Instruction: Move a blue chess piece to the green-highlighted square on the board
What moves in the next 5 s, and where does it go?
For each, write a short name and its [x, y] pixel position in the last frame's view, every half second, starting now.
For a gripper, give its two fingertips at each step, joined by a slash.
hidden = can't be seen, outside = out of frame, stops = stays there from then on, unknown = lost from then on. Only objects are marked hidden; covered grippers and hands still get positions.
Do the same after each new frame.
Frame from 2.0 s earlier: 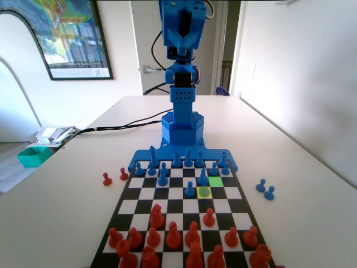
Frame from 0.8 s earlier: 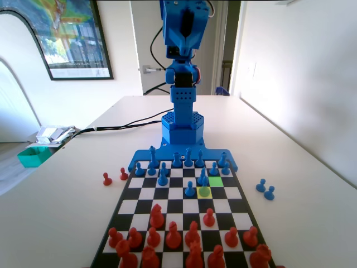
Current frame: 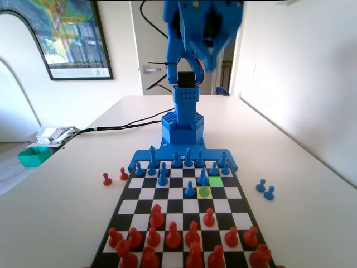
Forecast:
blue chess pawn: [205, 188] [205, 188] [205, 188] [205, 188] [205, 188] [205, 188] [205, 188] [205, 187] [207, 187] [214, 184] [224, 178]
gripper: [207, 96]/[207, 96] [210, 143]/[212, 143] [207, 173]/[213, 173] [207, 183]/[213, 183] [203, 188]/[209, 188] [201, 192]/[207, 192] [201, 194]/[207, 194] [201, 196]/[207, 197] [201, 195]/[202, 195] [207, 191]/[209, 191] [218, 183]/[220, 183]

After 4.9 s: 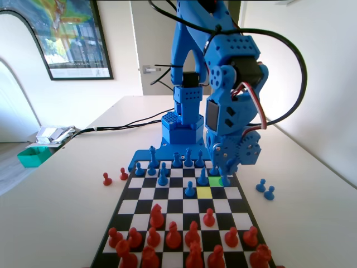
blue chess pawn: [225, 178] [221, 178] [218, 177] stops
gripper: [219, 185]/[221, 185] [214, 182]/[216, 182] [211, 184]/[213, 184] [211, 184]/[214, 184] [213, 186]/[220, 186] [218, 178]/[220, 178] [210, 142]/[210, 142] [191, 89]/[191, 89] [182, 83]/[182, 83] [182, 71]/[182, 71] [178, 69]/[178, 69]

